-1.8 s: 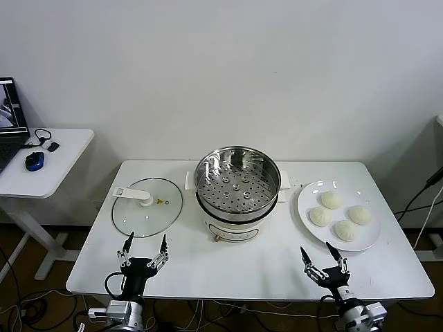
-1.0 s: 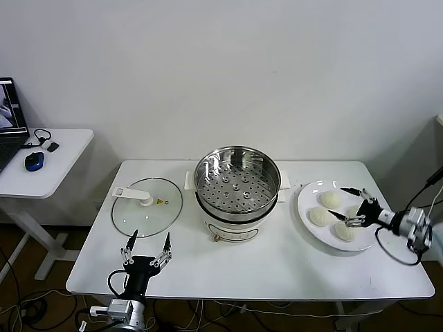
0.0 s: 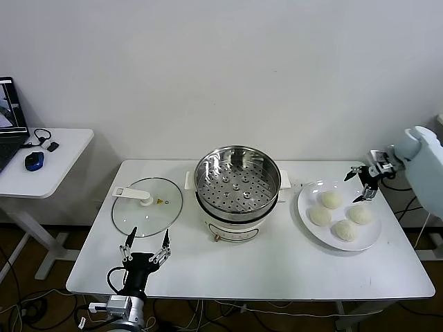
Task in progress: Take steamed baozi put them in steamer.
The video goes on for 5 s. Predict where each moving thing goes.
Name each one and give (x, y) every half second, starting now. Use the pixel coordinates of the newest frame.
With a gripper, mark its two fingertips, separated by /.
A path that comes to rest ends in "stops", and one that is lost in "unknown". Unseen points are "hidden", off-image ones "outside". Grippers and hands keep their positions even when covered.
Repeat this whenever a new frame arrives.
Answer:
white baozi: (332, 200) (332, 200) (332, 200) (332, 200) (331, 199) (330, 198) (330, 187) (314, 163) (286, 154) (259, 157) (237, 161)
robot's right gripper: (340, 184)/(349, 205) (332, 188)/(341, 209) (326, 190)/(335, 211) (325, 193)/(333, 213) (325, 194)/(332, 213) (325, 195)/(331, 211) (324, 182)/(333, 197) (301, 154)/(313, 167) (264, 147)/(280, 158) (232, 157)/(249, 164) (229, 163)/(245, 170)

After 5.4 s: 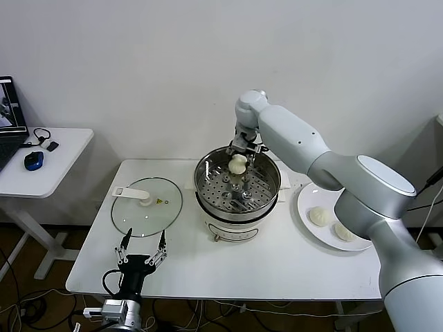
white baozi: (320, 216) (320, 216) (320, 216) (320, 216) (320, 216) (320, 216) (320, 216) (320, 216) (319, 216) (319, 214) (320, 201)
robot's right gripper: (229, 167)/(244, 174) (227, 166)/(248, 175) (230, 156)/(252, 167) (266, 149)/(282, 169) (308, 174)/(317, 196) (316, 196)/(324, 218) (314, 204)/(323, 225) (314, 208)/(322, 228) (315, 211)/(322, 229) (315, 210)/(322, 227) (317, 195)/(323, 212)

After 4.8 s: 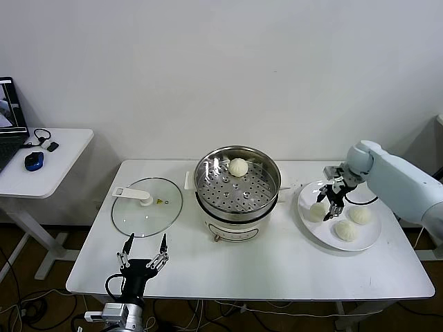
white baozi: (319, 212) (320, 185) (300, 161) (256, 161) (225, 169) (216, 179) (215, 185) stops
robot's right gripper: (315, 204)/(322, 221) (313, 177)/(320, 194) (290, 153)/(297, 171) (245, 151)/(251, 168) (217, 167)/(223, 183) (211, 176)/(217, 192) (210, 181)/(217, 197) (211, 177)/(220, 196) (229, 161)/(239, 181) (289, 157)/(301, 179) (335, 188)/(347, 212)

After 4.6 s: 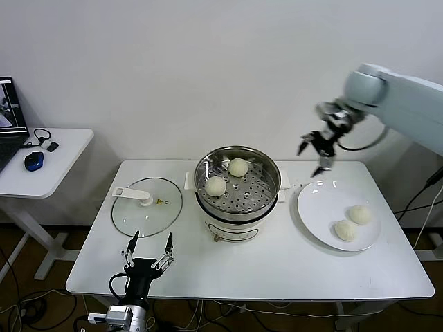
white baozi: (346, 230) (346, 230) (346, 230) (346, 230) (346, 230) (346, 230) (344, 228) (338, 210) (314, 180) (281, 172) (252, 173)
robot's right gripper: (302, 161)/(314, 184) (337, 194)/(349, 218) (344, 215)/(358, 238) (344, 219)/(356, 242) (338, 221)/(350, 243) (337, 224)/(349, 245) (338, 225)/(347, 241) (328, 205)/(340, 222) (301, 176)/(319, 190) (267, 167)/(288, 178) (235, 180)/(255, 186)

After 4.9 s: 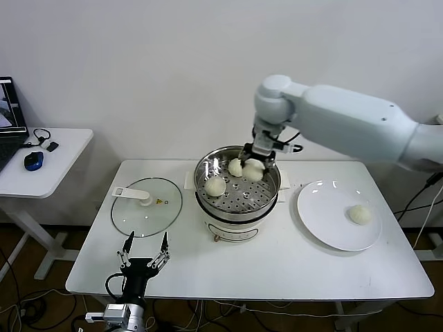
white baozi: (253, 171) (249, 183) (244, 196) (242, 201) stops
robot's left gripper: (133, 229)/(165, 229) (134, 230)/(166, 230) (136, 229)/(167, 229) (137, 229)/(168, 229) (137, 228)/(168, 229) (136, 227)/(168, 227) (139, 225)/(170, 226) (142, 225)/(173, 226) (142, 226)/(174, 228) (141, 228)/(172, 229) (139, 230)/(171, 231)
robot's right gripper: (240, 175)/(260, 182) (227, 195)/(247, 199) (231, 204)/(251, 207) (231, 205)/(252, 209) (228, 201)/(254, 205) (233, 184)/(260, 190) (268, 159)/(293, 172) (326, 159)/(343, 181) (356, 177)/(366, 200) (366, 194)/(373, 216) (359, 203)/(366, 225)

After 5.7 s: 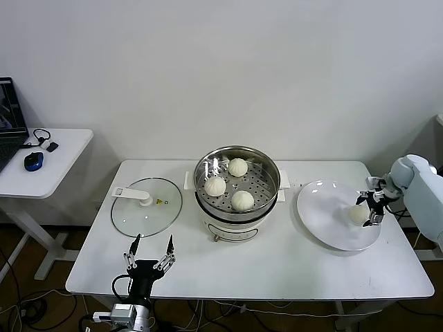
white baozi: (359, 214) (352, 201) (345, 188) (338, 175) (299, 166) (265, 161) (257, 172) (259, 176) (258, 177) stops
robot's right gripper: (355, 207)/(361, 229) (356, 210)/(360, 227) (355, 200)/(359, 217) (333, 172)/(339, 189) (294, 150)/(301, 168) (258, 157)/(267, 174) (252, 168)/(260, 184) (254, 172)/(262, 188) (253, 173)/(261, 188) (251, 172)/(261, 191) (250, 167)/(260, 187)

